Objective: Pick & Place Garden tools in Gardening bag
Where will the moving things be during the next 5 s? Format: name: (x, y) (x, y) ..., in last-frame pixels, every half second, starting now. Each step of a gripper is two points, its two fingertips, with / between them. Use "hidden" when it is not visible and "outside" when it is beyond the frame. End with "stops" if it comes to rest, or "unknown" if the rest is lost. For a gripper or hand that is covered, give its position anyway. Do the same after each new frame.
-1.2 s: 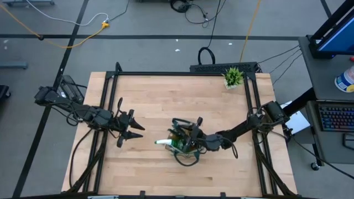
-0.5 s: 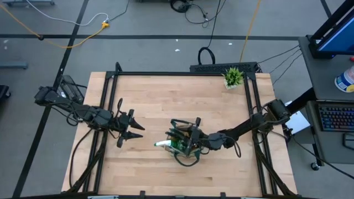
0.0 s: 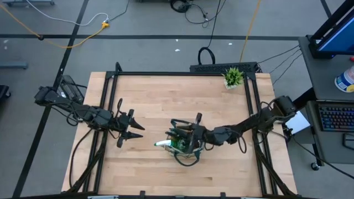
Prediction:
robot's left gripper: (145, 130)/(143, 137) (145, 130)/(143, 137) (145, 130)/(143, 137) (143, 132)/(140, 138) (141, 130)/(138, 137) (142, 127)/(139, 134) (138, 119)/(137, 125) (134, 115)/(133, 121) (137, 117)/(137, 123) stops
robot's right gripper: (176, 128)/(177, 127) (173, 126)/(173, 126) (185, 124)/(185, 124) (203, 126)/(203, 126) (214, 127)/(214, 127) (218, 127)/(218, 127) (219, 129)/(219, 129) (216, 124)/(216, 124) (216, 125)/(216, 125) (219, 130)/(219, 130) (218, 122)/(218, 122)

